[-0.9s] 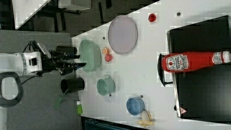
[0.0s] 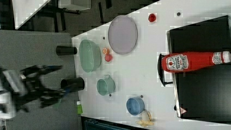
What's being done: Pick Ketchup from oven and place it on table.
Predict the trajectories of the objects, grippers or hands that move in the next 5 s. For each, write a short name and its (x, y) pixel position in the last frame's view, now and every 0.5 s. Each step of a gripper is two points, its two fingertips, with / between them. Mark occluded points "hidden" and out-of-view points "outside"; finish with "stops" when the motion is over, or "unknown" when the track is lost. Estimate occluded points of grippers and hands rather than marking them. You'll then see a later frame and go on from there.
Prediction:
red plush ketchup bottle: (193, 61) (193, 61) (193, 61) (193, 61) (193, 61) (193, 61) (171, 60) (118, 55) (94, 57) (107, 65) (137, 71)
black robot gripper: (62, 67)/(76, 87) (133, 59)/(142, 84) (151, 55)/(157, 81) (168, 52)/(172, 77) (173, 54)/(176, 74) (174, 57)/(176, 71) (156, 58)/(159, 69) (108, 56)/(115, 67) (89, 59)/(96, 69) (103, 67)/(109, 74) (133, 72)/(137, 80)

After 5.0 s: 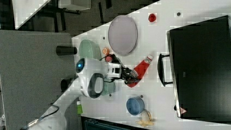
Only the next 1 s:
black robot gripper: (135, 73)/(140, 80) (123, 65)/(129, 74) (111, 57)/(119, 68)

